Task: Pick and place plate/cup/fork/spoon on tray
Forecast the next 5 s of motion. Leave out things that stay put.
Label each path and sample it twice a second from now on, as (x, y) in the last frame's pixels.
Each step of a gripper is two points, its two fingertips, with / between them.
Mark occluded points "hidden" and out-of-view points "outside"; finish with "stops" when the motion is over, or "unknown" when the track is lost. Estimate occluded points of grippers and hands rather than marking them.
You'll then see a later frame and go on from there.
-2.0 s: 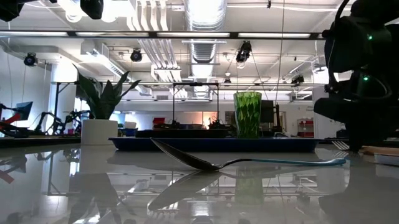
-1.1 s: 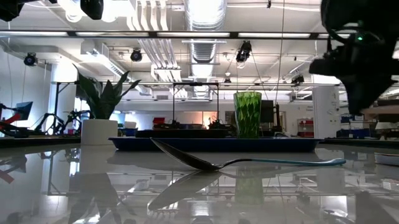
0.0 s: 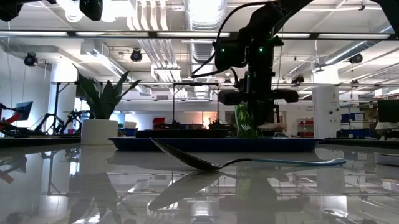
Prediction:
spoon with blue handle: (240, 160) (240, 160) (240, 160) (240, 160) (240, 160) (240, 160) (240, 160) (240, 160) (240, 160) (241, 160) (251, 154)
robot's right gripper: (249, 122)/(250, 122) (260, 129)/(261, 129) (264, 138)/(265, 138) (260, 137)/(268, 136) (255, 106)/(264, 106) (236, 66)/(239, 72) (218, 57)/(219, 68) (226, 70)/(221, 83) (225, 104)/(221, 110) (224, 125)/(223, 127) (224, 111)/(224, 111)

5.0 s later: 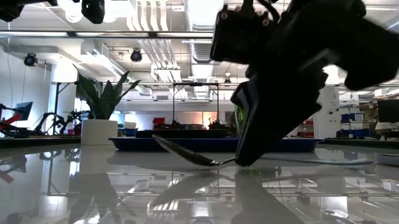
spoon with blue handle: (251, 157) (257, 111) (263, 106) (258, 112) (251, 120) (248, 126) (246, 132) (246, 137) (246, 137) hidden hidden
robot's right gripper: (225, 114)/(225, 114) (225, 86)/(225, 86) (245, 95)/(245, 95) (243, 109)/(243, 109) (242, 111)/(242, 111) (242, 118)/(242, 118) (239, 125)/(239, 125) (240, 130)/(240, 130) (239, 130)/(240, 130) (237, 129)/(242, 130) (239, 117)/(246, 118)

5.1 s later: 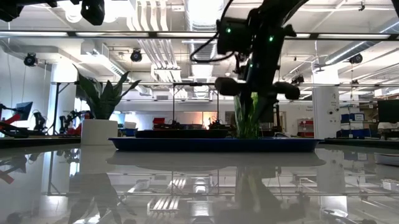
robot's left gripper: outside outside outside outside outside (90, 14)/(90, 14) (84, 24)/(84, 24) (84, 36)/(84, 36) (87, 48)/(87, 48) (88, 59)/(88, 59) (88, 69)/(88, 69)
robot's right gripper: (239, 113)/(247, 114) (242, 80)/(245, 80) (221, 24)/(220, 27) outside/(256, 1) outside/(279, 1) (294, 9)/(291, 13) (305, 8)/(302, 11) (319, 1)/(316, 4) (322, 21)/(318, 24) (313, 37)/(311, 39) (313, 38)/(310, 41)

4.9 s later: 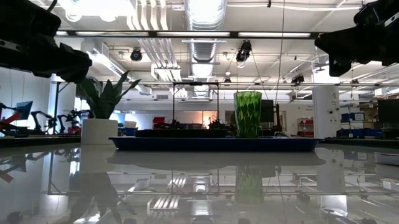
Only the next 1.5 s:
robot's left gripper: (88, 67)/(88, 67) (88, 76)/(88, 76) (87, 84)/(87, 84) (86, 90)/(86, 90)

